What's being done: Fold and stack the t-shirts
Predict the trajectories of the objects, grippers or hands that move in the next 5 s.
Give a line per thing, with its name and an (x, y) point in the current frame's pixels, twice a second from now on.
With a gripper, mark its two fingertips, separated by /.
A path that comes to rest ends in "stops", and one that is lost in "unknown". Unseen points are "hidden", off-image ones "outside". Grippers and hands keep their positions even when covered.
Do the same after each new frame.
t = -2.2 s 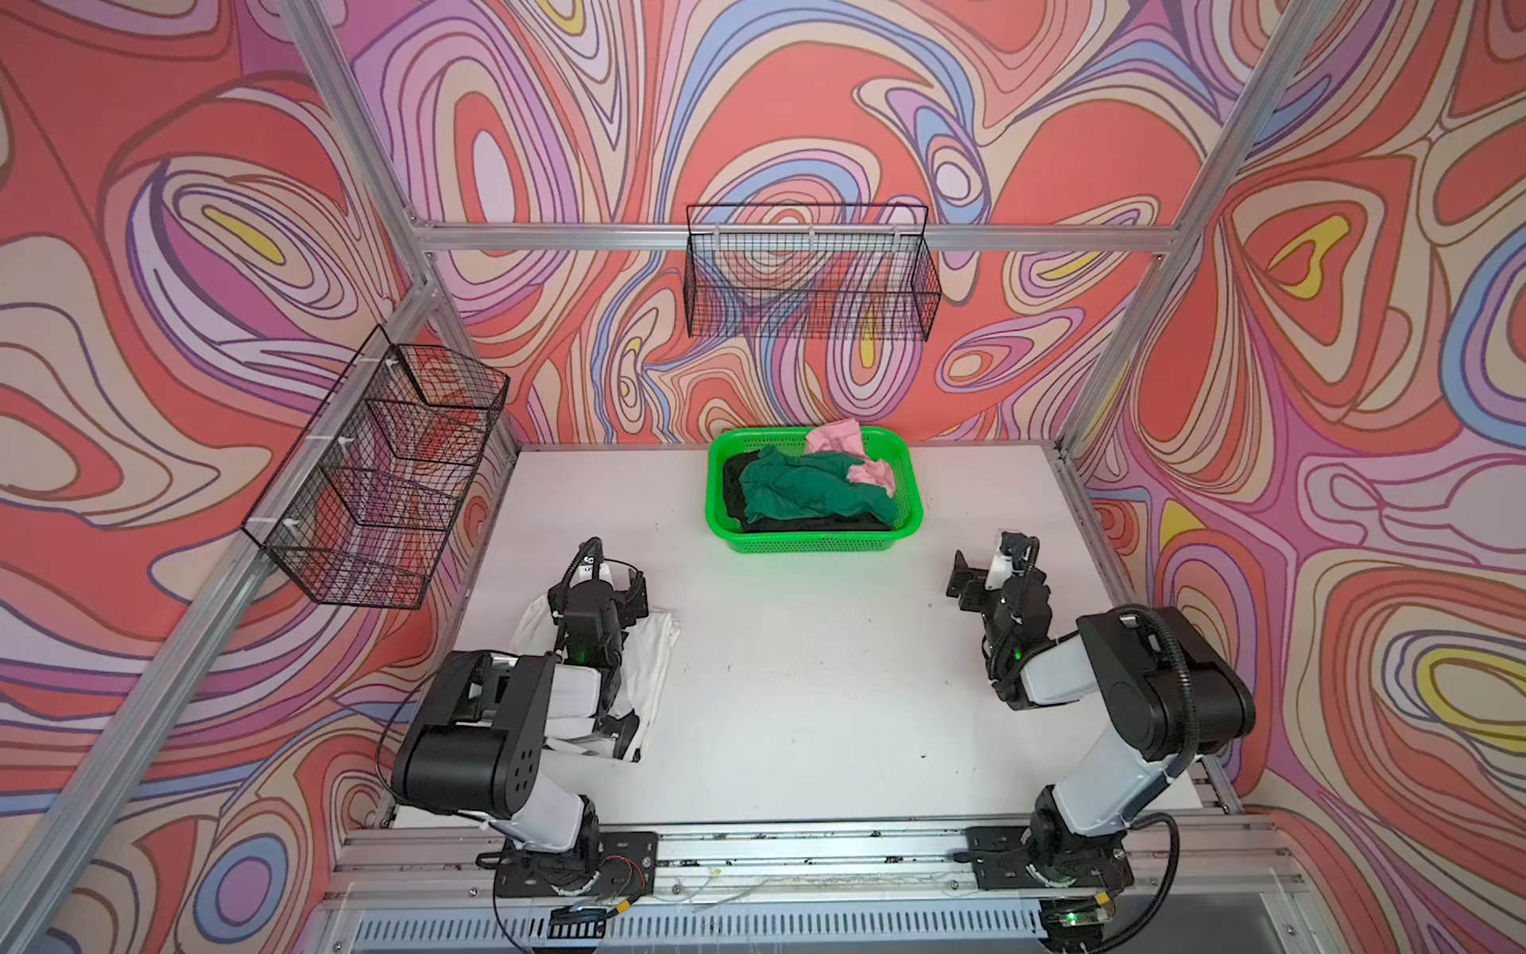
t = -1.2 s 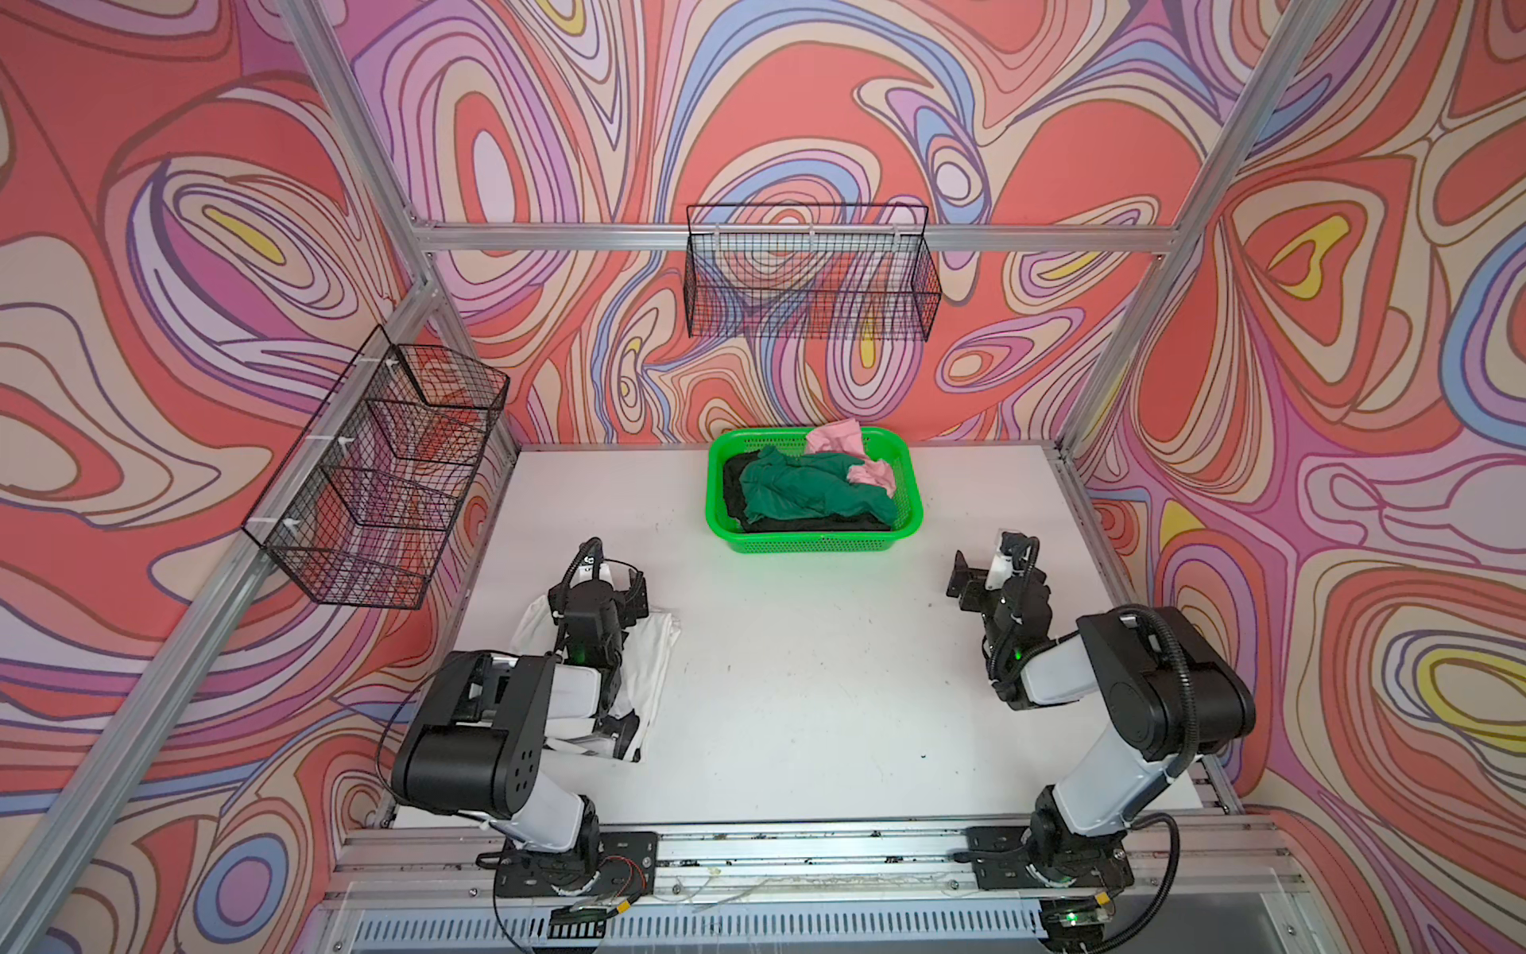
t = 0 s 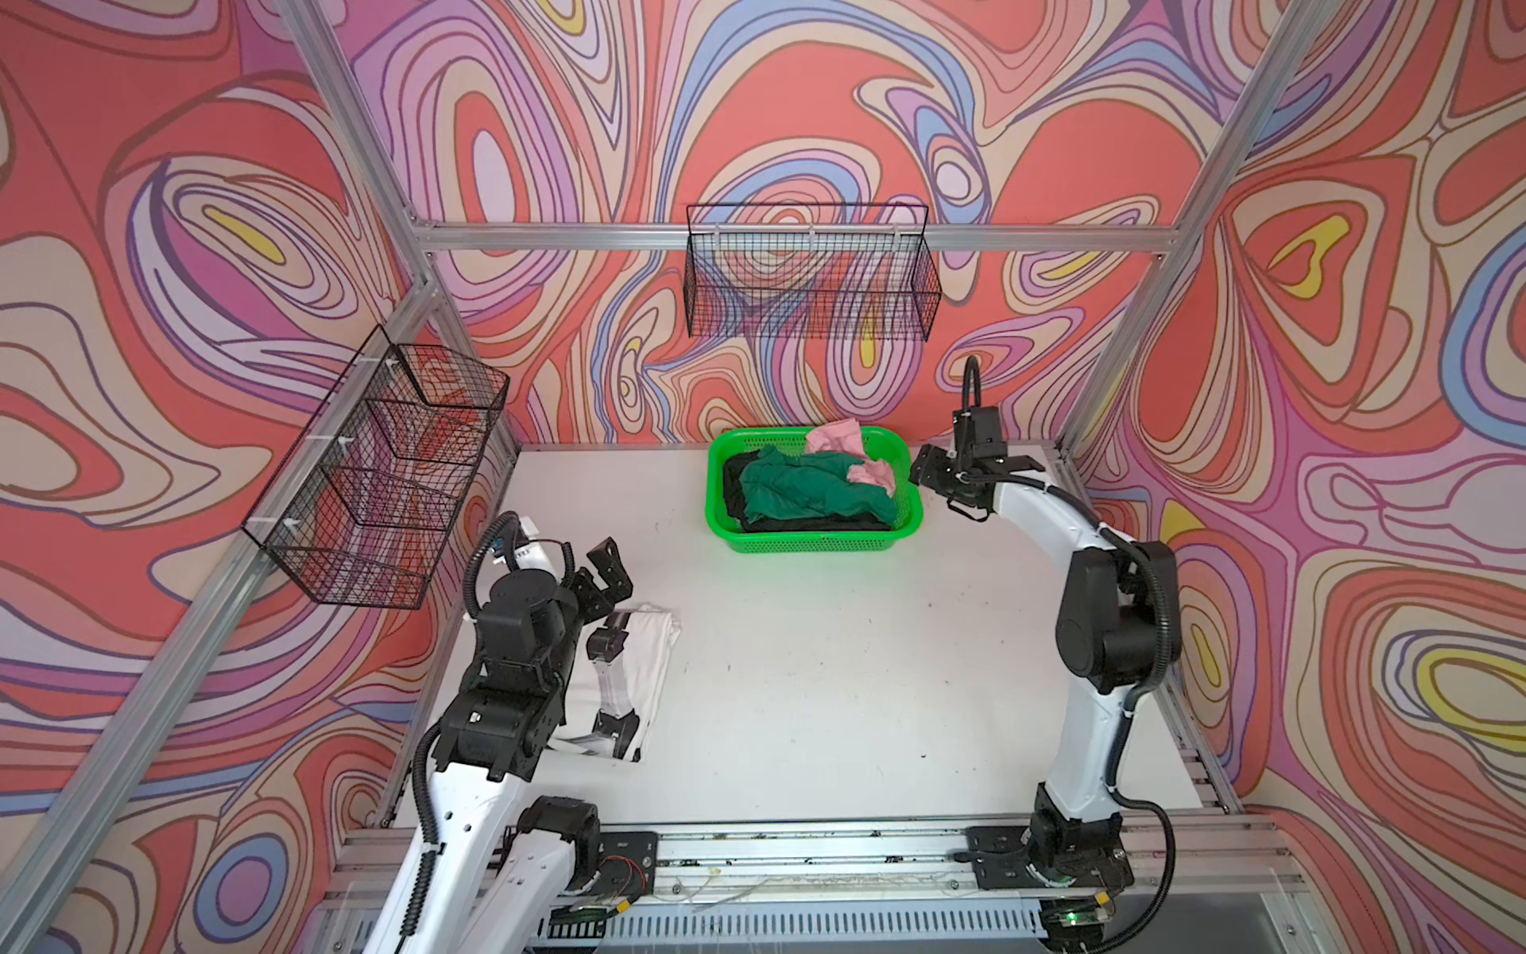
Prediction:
green plastic basket: (813, 489) (813, 489) (828, 496) (904, 534) (1009, 587) (1016, 563) (1025, 528) (1034, 493) stops
green t-shirt: (811, 489) (811, 489) (829, 494) (900, 530) (994, 582) (1004, 556) (1015, 521) (1026, 486) (1030, 475) stops
black t-shirt: (789, 498) (789, 498) (806, 502) (877, 539) (973, 594) (979, 565) (991, 529) (1004, 494) (1009, 482) stops
pink t-shirt: (851, 456) (851, 456) (878, 469) (962, 517) (1071, 580) (1080, 572) (1088, 541) (1096, 511) (1099, 501) (1094, 506) (1090, 509)
robot's left gripper: (551, 569)/(612, 541) (562, 579)/(623, 553) (567, 579)/(626, 554) (570, 578)/(628, 554) (585, 578)/(642, 557) (602, 581)/(657, 562) (616, 580)/(670, 563) (626, 582)/(679, 567) (631, 581)/(686, 567) (587, 596)/(648, 574) (583, 622)/(646, 597)
robot's right gripper: (912, 467)/(946, 482) (891, 491)/(911, 497) (907, 513)/(912, 515) (990, 584)/(993, 588) (1069, 653)/(1072, 657) (1059, 641)/(1060, 646) (1062, 584)/(1064, 588) (1062, 557)/(1062, 561) (1060, 531)/(1068, 566) (1070, 486)/(1089, 539) (1025, 474)/(1045, 500)

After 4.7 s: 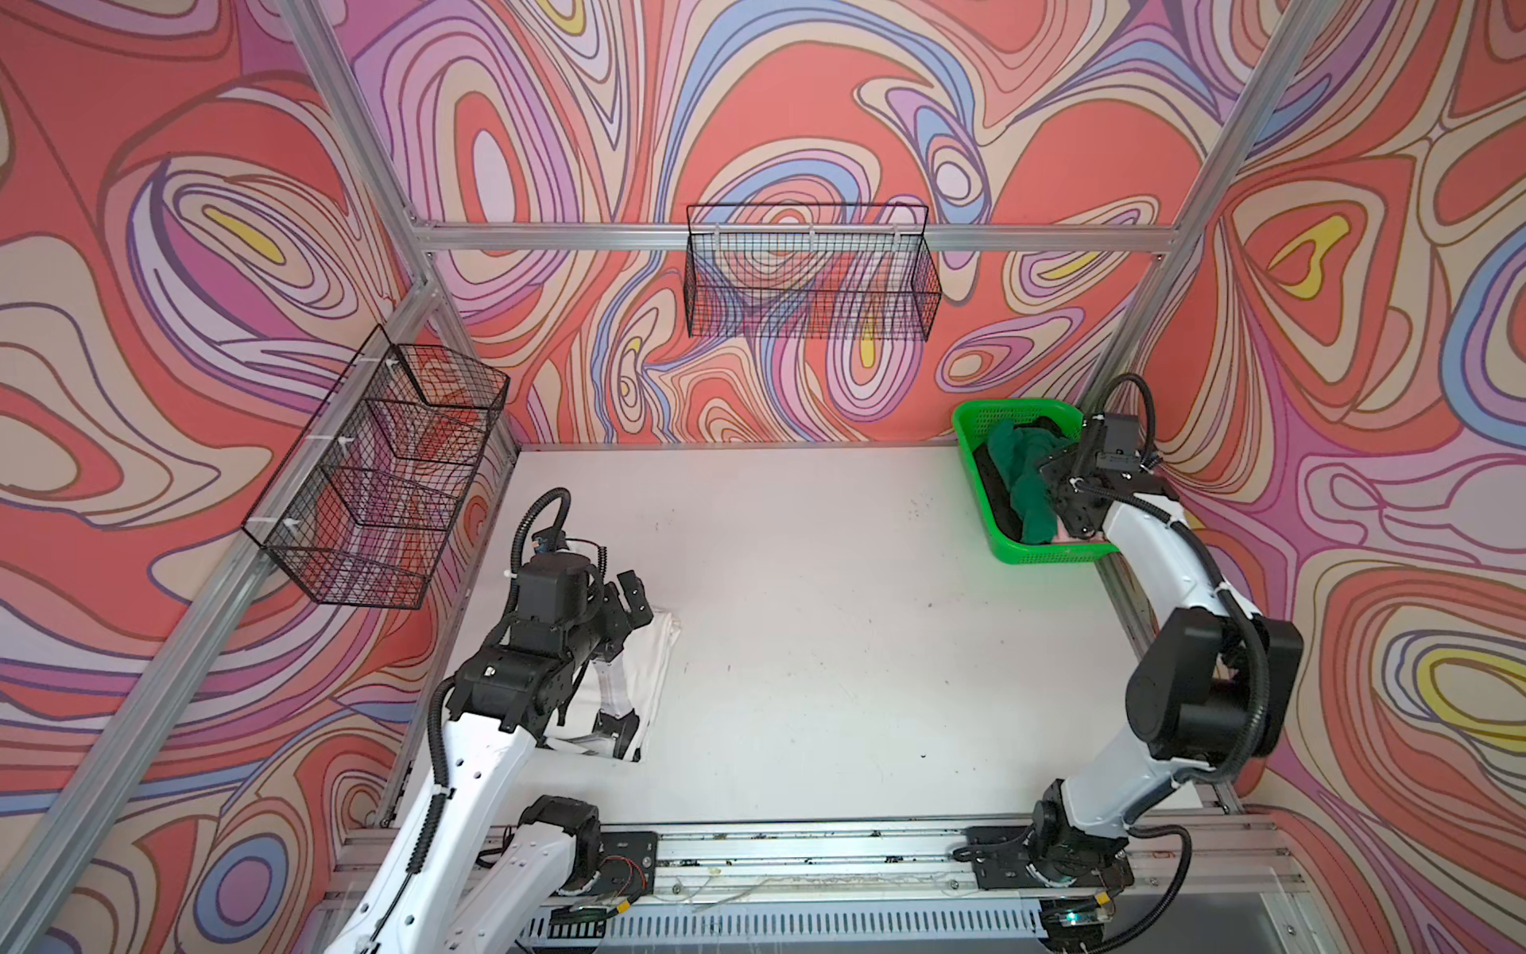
green plastic basket: (1037, 482) (1037, 482) (1037, 482) (1028, 496) (1016, 513) stops
green t-shirt: (1030, 475) (1030, 475) (1030, 475) (1020, 482) (1023, 470) (1009, 503) (998, 507) (997, 508) (1008, 493) (977, 469) (848, 515)
black t-shirt: (1009, 482) (1009, 482) (1009, 482) (997, 508) (985, 520) (985, 520) (985, 520) (985, 520) (985, 520) (993, 516) (1006, 510)
pink t-shirt: (1092, 508) (1088, 510) (1087, 510) (1066, 537) (1054, 551) stops
robot's left gripper: (578, 608)/(641, 584) (588, 622)/(650, 598) (596, 622)/(656, 599) (600, 623)/(659, 599) (602, 623)/(661, 600) (604, 623)/(663, 600) (606, 623)/(665, 601) (605, 623)/(664, 600) (606, 623)/(665, 601) (602, 622)/(661, 599) (569, 618)/(632, 591)
robot's right gripper: (1049, 467)/(1071, 509) (1023, 474)/(1041, 494) (1032, 487)/(1032, 487) (1038, 458)/(1038, 458) (1057, 416)/(1057, 416) (1034, 441)/(1047, 454) (970, 528)/(1001, 550) (980, 564)/(984, 565) (1020, 477)/(1020, 477) (1053, 332)/(1053, 332) (819, 428)/(819, 428)

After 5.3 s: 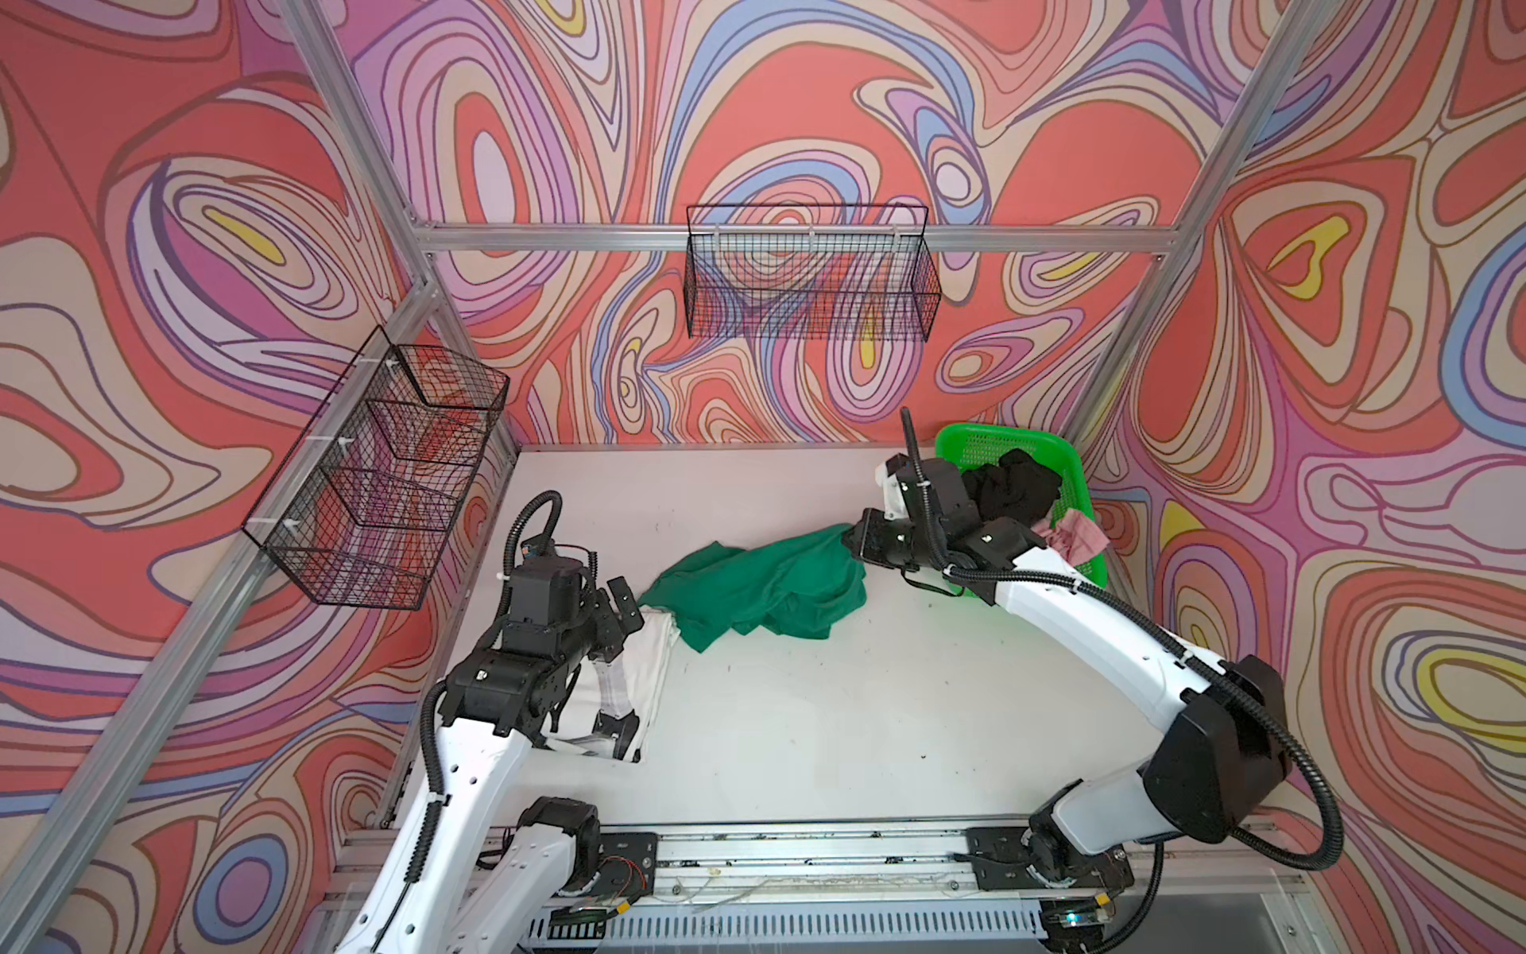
green t-shirt: (765, 587) (787, 594) (787, 594) (787, 594) (787, 594) (787, 592) (787, 589) (787, 584) (788, 565) (791, 561) (806, 565)
pink t-shirt: (1054, 551) (1054, 551) (1072, 546) (1087, 541) (1087, 541) (1087, 541) (1087, 541) (1087, 541) (1087, 541) (1087, 541) hidden
robot's left gripper: (566, 619)/(629, 591) (568, 620)/(631, 592) (570, 620)/(632, 593) (568, 622)/(631, 594) (563, 646)/(620, 606) (586, 711)/(628, 662) (581, 708)/(617, 654) (564, 657)/(602, 601) (589, 626)/(638, 583) (677, 595)/(733, 586) (705, 578)/(768, 591)
robot's right gripper: (845, 536)/(846, 536) (861, 506)/(890, 518) (910, 505)/(938, 519) (900, 492)/(933, 503) (731, 614)/(763, 598) (708, 641)/(737, 623) (696, 646)/(718, 630) (723, 606)/(723, 606) (797, 436)/(797, 436) (800, 444)/(800, 444) (812, 436)/(812, 436)

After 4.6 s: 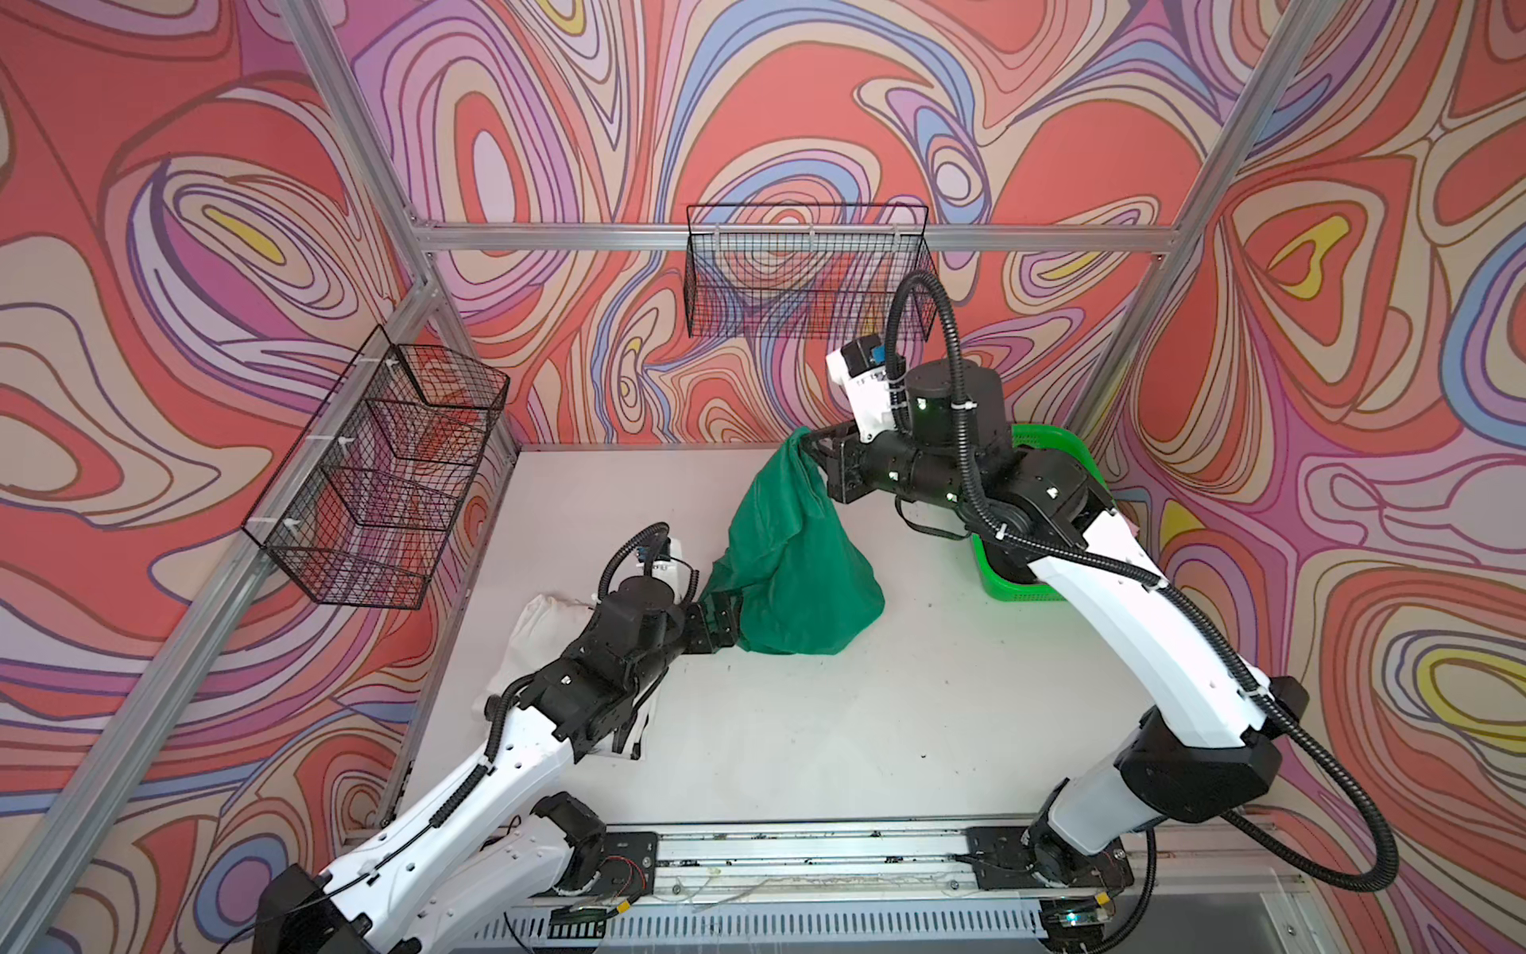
green t-shirt: (794, 560) (809, 566) (813, 581) (801, 599) (751, 598) (784, 629) (809, 654) stops
robot's left gripper: (684, 597)/(741, 594) (700, 569)/(763, 579) (724, 549)/(751, 554) (726, 529)/(728, 529) (729, 447)/(731, 447) (859, 519)/(860, 520) (931, 631)/(941, 642) (694, 476)/(757, 489) (493, 603)/(559, 561) (452, 625)/(518, 573) (449, 627)/(513, 576)
robot's right gripper: (803, 441)/(803, 441) (817, 438)/(817, 438) (824, 465)/(824, 465) (845, 493)/(845, 493) (855, 551)/(887, 533) (873, 536)/(914, 517) (1022, 512)/(1078, 515) (864, 557)/(909, 535) (691, 692)/(707, 650) (673, 693)/(678, 663) (676, 677)/(680, 656)

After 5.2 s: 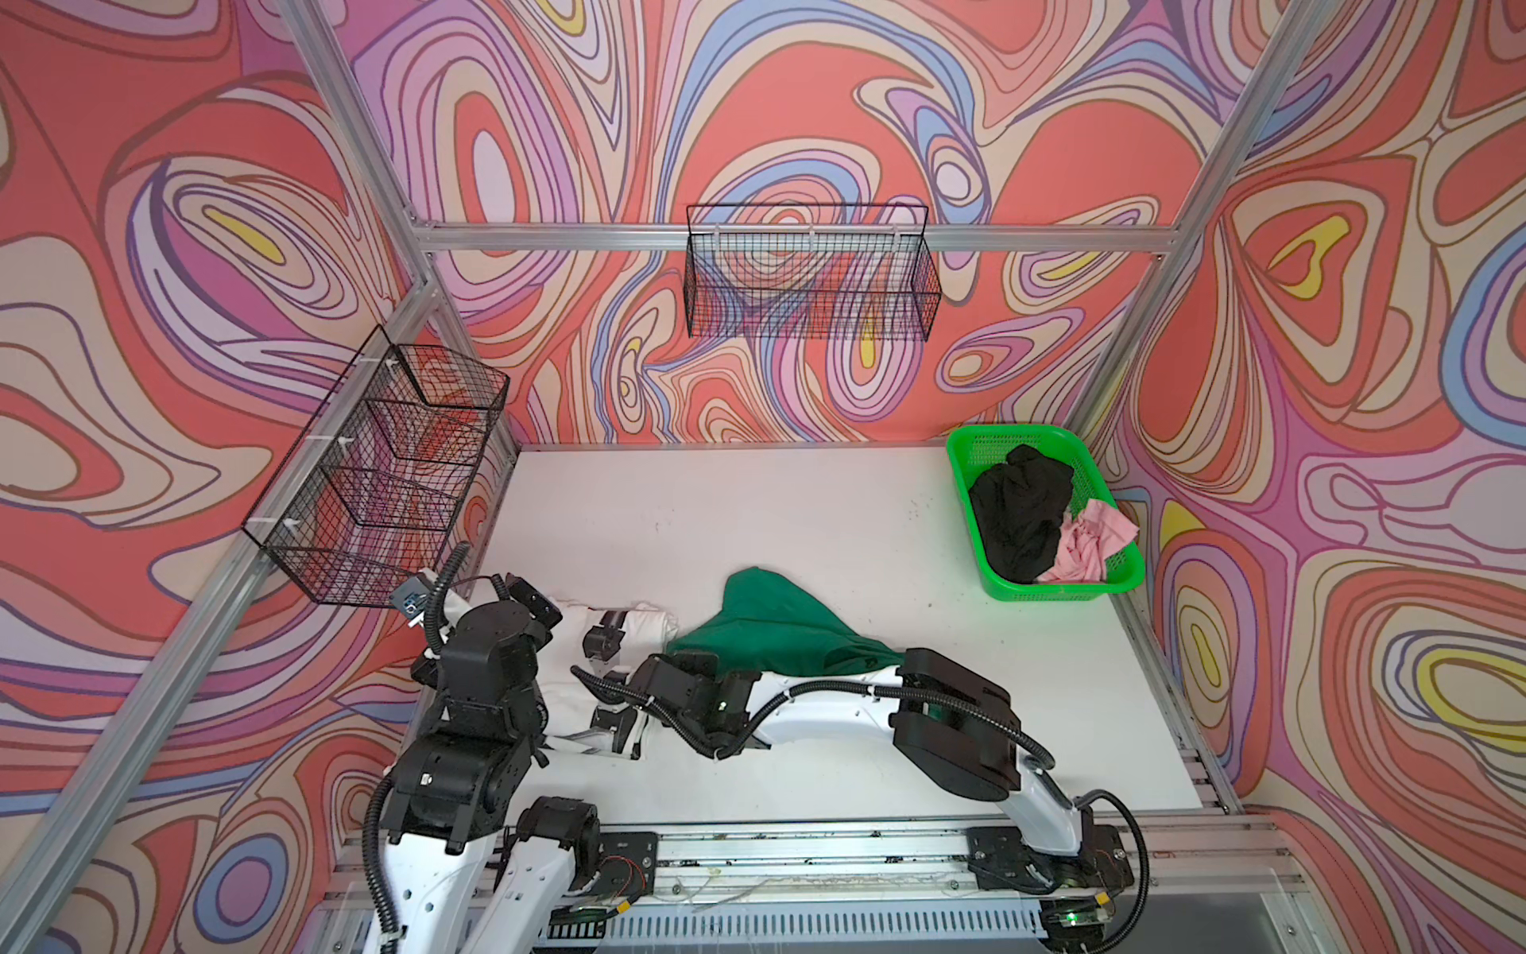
green t-shirt: (806, 656) (805, 634) (804, 613) (835, 582) (877, 568) (895, 577) (909, 583) (929, 587) (885, 547) (849, 544) (845, 611)
robot's left gripper: (449, 627)/(513, 576) (461, 621)/(527, 573) (609, 572)/(671, 567) (724, 589)/(775, 627) (715, 597)/(763, 637) (748, 647)/(788, 695) (763, 665)/(779, 687) (768, 674)/(769, 675) (573, 491)/(575, 491) (464, 433)/(467, 433) (667, 493)/(669, 494)
robot's right gripper: (674, 669)/(676, 660) (687, 583)/(687, 583) (804, 463)/(804, 463) (859, 417)/(859, 417) (925, 395)/(925, 395) (939, 401)/(939, 401) (971, 406)/(971, 406) (1003, 405)/(1003, 405) (1188, 367)/(1188, 367) (1303, 354)/(1303, 354) (1015, 430)/(1015, 430)

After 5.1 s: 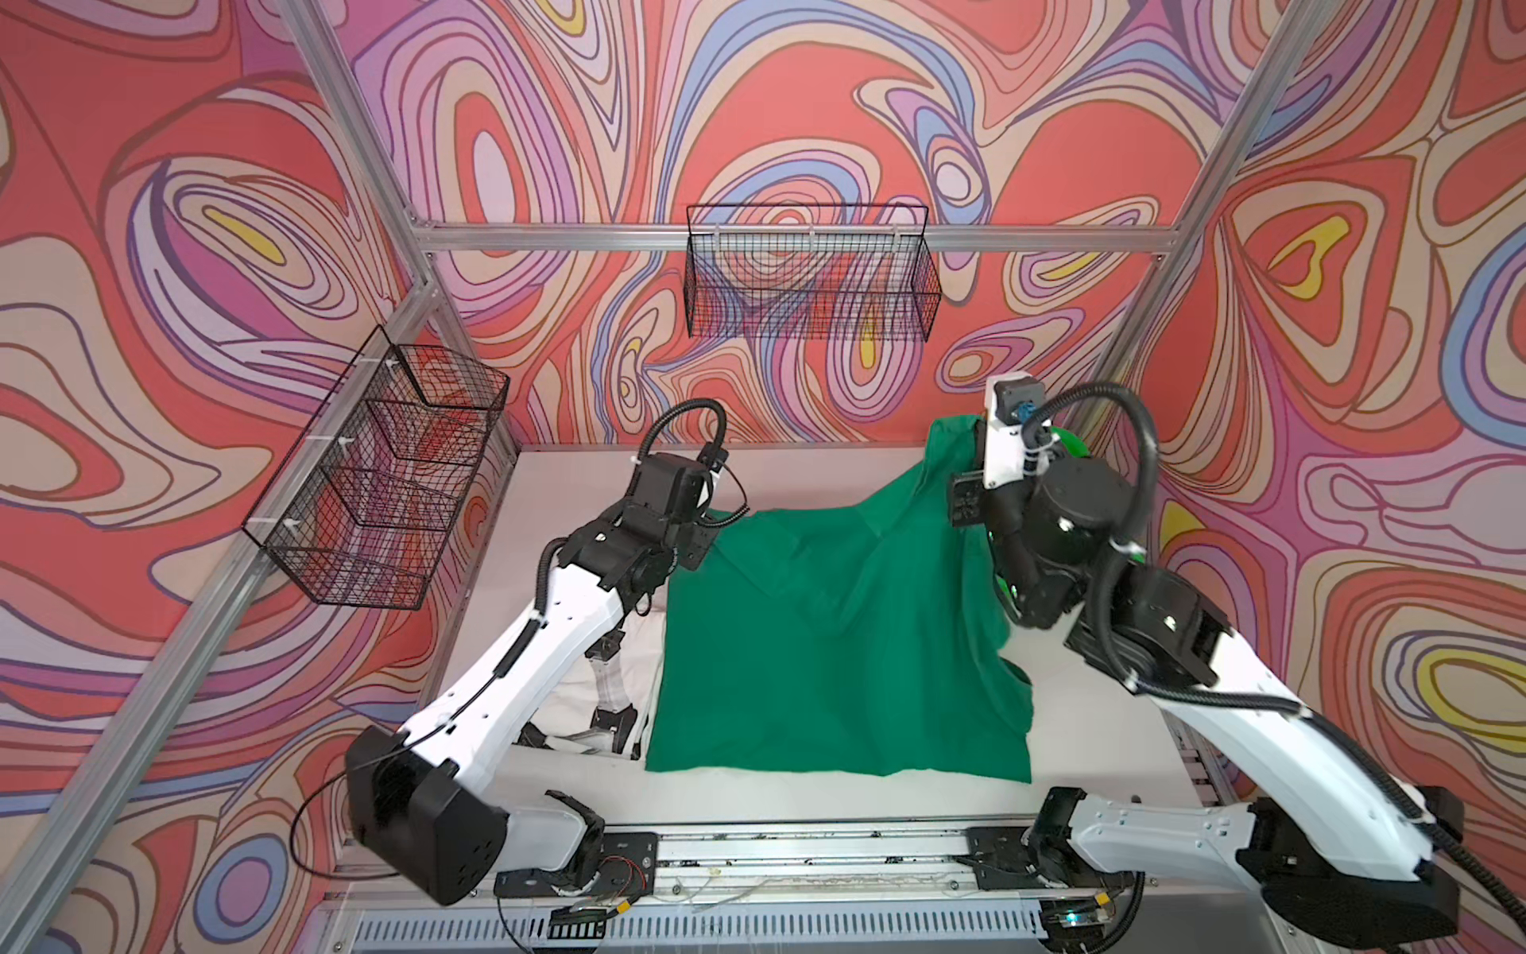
green t-shirt: (844, 630) (832, 613) (832, 615) (830, 615) (830, 615) (830, 615) (830, 615) (830, 615) (830, 615) (826, 615) (809, 615)
folded white printed t-shirt: (582, 677) (582, 677) (582, 677) (582, 677) (582, 677) (582, 677) (574, 673) (542, 655) stops
robot's left gripper: (685, 511)/(686, 512) (699, 514)/(700, 515) (707, 499)/(708, 500) (697, 496)/(713, 504) (671, 481)/(720, 487) (602, 642)/(652, 622) (580, 703)/(622, 674) (541, 665)/(585, 643) (582, 618)/(634, 592) (708, 610)/(756, 601) (685, 616)/(732, 603)
robot's right gripper: (979, 423)/(979, 423) (960, 445)/(960, 445) (934, 452)/(934, 452) (932, 452)/(932, 452) (933, 434)/(955, 437) (917, 452)/(943, 460) (890, 522)/(914, 530) (887, 538)/(911, 546) (903, 537)/(929, 546) (920, 551)/(948, 558) (912, 559)/(938, 564)

